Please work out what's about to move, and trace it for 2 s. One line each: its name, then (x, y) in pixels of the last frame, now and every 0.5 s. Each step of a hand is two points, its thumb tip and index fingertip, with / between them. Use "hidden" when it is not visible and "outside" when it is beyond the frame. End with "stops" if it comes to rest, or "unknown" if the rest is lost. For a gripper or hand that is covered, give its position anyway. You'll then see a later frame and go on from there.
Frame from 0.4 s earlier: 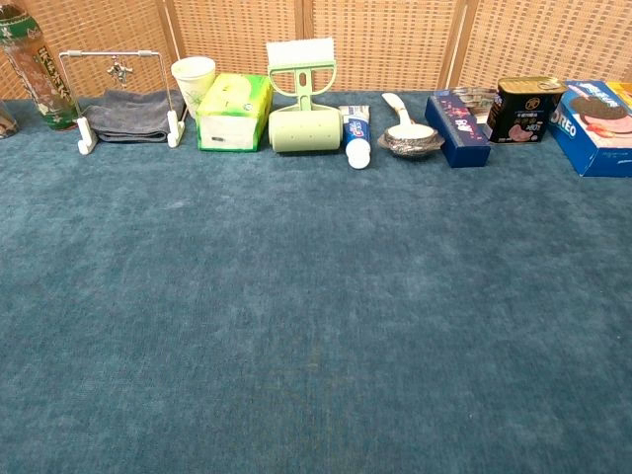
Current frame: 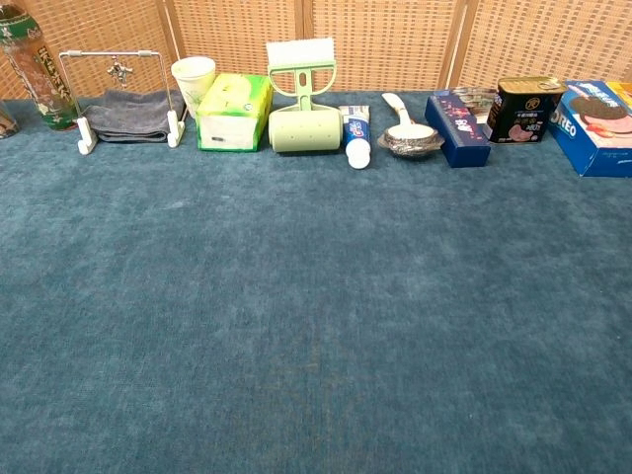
left robot hand: outside outside outside (48, 171)/(26, 160) (98, 206)/(77, 194)

